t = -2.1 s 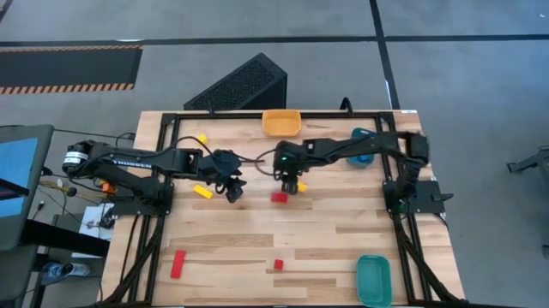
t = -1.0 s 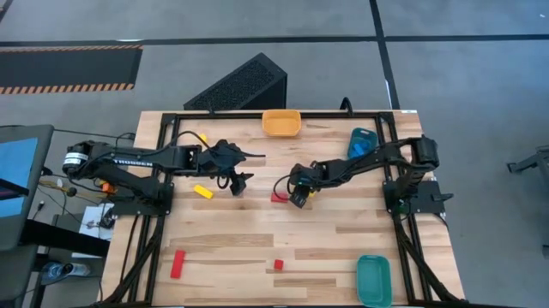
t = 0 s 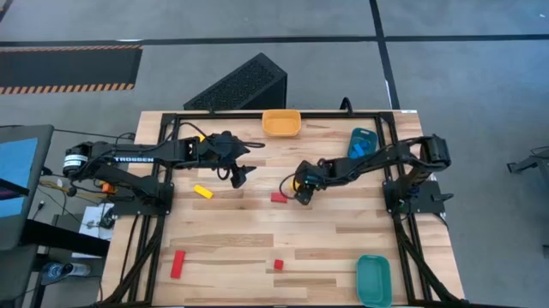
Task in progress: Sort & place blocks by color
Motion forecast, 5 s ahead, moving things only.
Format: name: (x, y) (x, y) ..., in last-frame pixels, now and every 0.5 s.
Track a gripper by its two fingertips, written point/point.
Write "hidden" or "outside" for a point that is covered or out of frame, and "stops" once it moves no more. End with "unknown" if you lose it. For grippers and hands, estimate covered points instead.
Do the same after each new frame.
short yellow block: (298, 182) (290, 164) (283, 155) (278, 146) (274, 140) (274, 140) (275, 141) (275, 141) (274, 142) (275, 143) (281, 148)
robot's left gripper: (250, 152)/(255, 167) (254, 151)/(258, 167) (253, 156)/(254, 173) (260, 148)/(262, 165) (263, 135)/(269, 148) (269, 135)/(275, 146) (269, 134)/(276, 145) (260, 132)/(265, 144) (232, 118)/(240, 131) (225, 108)/(235, 121) (225, 108)/(235, 120)
robot's right gripper: (298, 189)/(305, 178) (299, 186)/(300, 185) (298, 196)/(298, 196) (296, 182)/(299, 181) (294, 157)/(300, 153) (291, 145)/(296, 141) (293, 149)/(296, 144) (281, 154)/(284, 147) (269, 149)/(269, 141) (280, 145)/(278, 137) (287, 148)/(285, 141)

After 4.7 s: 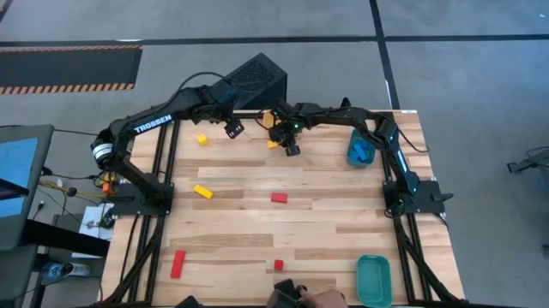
short yellow block: (275, 143) (286, 151) (293, 156) (298, 154) (303, 152) (301, 151) (295, 152) (290, 152) (291, 155) (292, 154) (291, 143)
robot's left gripper: (224, 108)/(235, 121) (224, 107)/(234, 120) (223, 106)/(233, 119) (225, 106)/(233, 120) (237, 114)/(243, 128) (282, 131)/(280, 146) (290, 136)/(288, 152) (290, 140)/(287, 155) (293, 157)/(291, 162) (295, 158)/(293, 162) (295, 154)/(294, 158)
robot's right gripper: (281, 146)/(278, 139) (293, 152)/(291, 145) (298, 164)/(297, 157) (298, 167)/(299, 161) (300, 157)/(303, 152) (298, 162)/(303, 157) (289, 160)/(293, 155) (285, 159)/(289, 153) (286, 162)/(289, 155) (289, 169)/(293, 163) (289, 166)/(293, 159)

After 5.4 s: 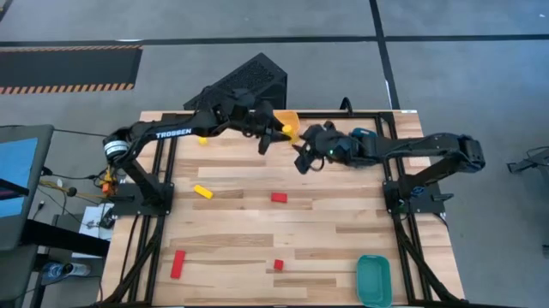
short yellow block: (290, 133) (281, 129) (273, 125) hidden hidden hidden (291, 127) stops
robot's left gripper: (289, 132)/(289, 135) (279, 122)/(281, 126) (270, 124)/(273, 129) (267, 117)/(271, 123) (255, 104)/(262, 111) (237, 119)/(242, 127) (218, 145)/(221, 154) (205, 172)/(206, 181) (202, 173)/(204, 181) (206, 174)/(208, 183) (210, 178)/(212, 187)
robot's right gripper: (291, 146)/(298, 138) (298, 122)/(307, 115) (293, 123)/(301, 115) (281, 134)/(287, 127) (288, 136)/(292, 130) (266, 157)/(271, 150) (234, 179)/(239, 170) (208, 207)/(213, 196) (209, 225)/(214, 213) (223, 237)/(227, 223) (225, 239)/(229, 226)

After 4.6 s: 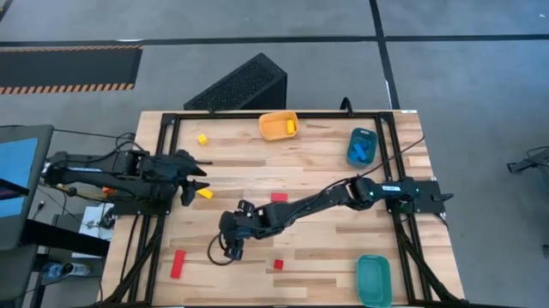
long yellow block: (203, 192) (203, 192) (203, 192) (203, 192) (203, 192) (203, 192) (203, 189) (202, 188) (207, 187) (216, 184) (235, 187)
robot's left gripper: (207, 175)/(209, 184) (210, 179)/(212, 188) (209, 184)/(208, 193) (197, 174)/(197, 182) (197, 172)/(198, 180) (194, 173)/(196, 181) (194, 167)/(197, 174) (192, 166)/(196, 173) (191, 164)/(195, 171) (192, 164)/(195, 171) (193, 170)/(196, 177)
robot's right gripper: (223, 239)/(227, 226) (224, 237)/(228, 224) (208, 221)/(213, 209) (203, 221)/(206, 207) (202, 215)/(205, 200) (205, 203)/(210, 187) (209, 197)/(211, 186) (208, 196)/(211, 186) (209, 196)/(212, 186) (217, 181)/(219, 177) (233, 186)/(236, 181)

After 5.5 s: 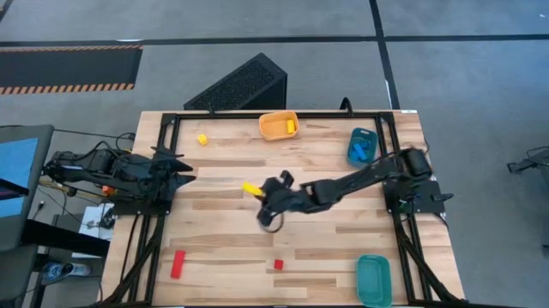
long yellow block: (254, 190) (283, 180) (302, 171) (315, 166) (313, 159) (300, 143) (287, 126) (279, 121) (278, 116) (278, 117) (275, 120)
robot's left gripper: (194, 170)/(196, 177) (225, 166)/(227, 170) (250, 160)/(254, 162) (283, 158)/(288, 159) (295, 150)/(300, 150) (294, 144)/(298, 143) (281, 131)/(284, 129) (275, 121)/(276, 120) (274, 118)/(274, 118) stops
robot's right gripper: (254, 196)/(257, 191) (287, 185)/(289, 180) (307, 173)/(308, 168) (321, 172)/(321, 167) (319, 163)/(319, 158) (305, 155)/(306, 150) (291, 128)/(292, 123) (278, 124)/(279, 119) stops

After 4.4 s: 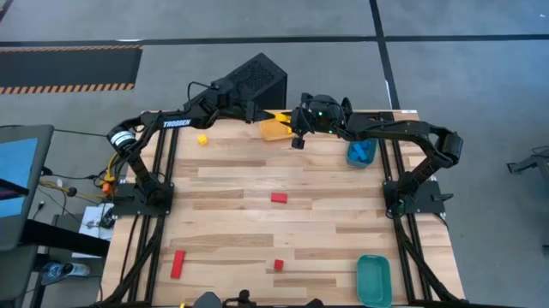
long yellow block: (279, 116) (276, 119) (273, 123) (270, 126) (273, 127) (275, 128) stops
robot's left gripper: (273, 117)/(274, 116) (274, 118)/(274, 118) (263, 122)/(264, 122) (266, 123)/(269, 124) (269, 120)/(275, 122) (268, 111)/(274, 114) (269, 110)/(274, 113) (253, 125)/(260, 129) (248, 124)/(254, 129) (244, 117)/(251, 122) (243, 114)/(250, 119)
robot's right gripper: (279, 122)/(281, 117) (278, 125)/(279, 120) (292, 122)/(303, 113) (297, 124)/(308, 117) (296, 128)/(307, 121) (287, 144)/(293, 134) (286, 148)/(292, 138) (273, 153)/(279, 145) (258, 154)/(264, 148) (255, 148)/(261, 141) (257, 150)/(263, 143)

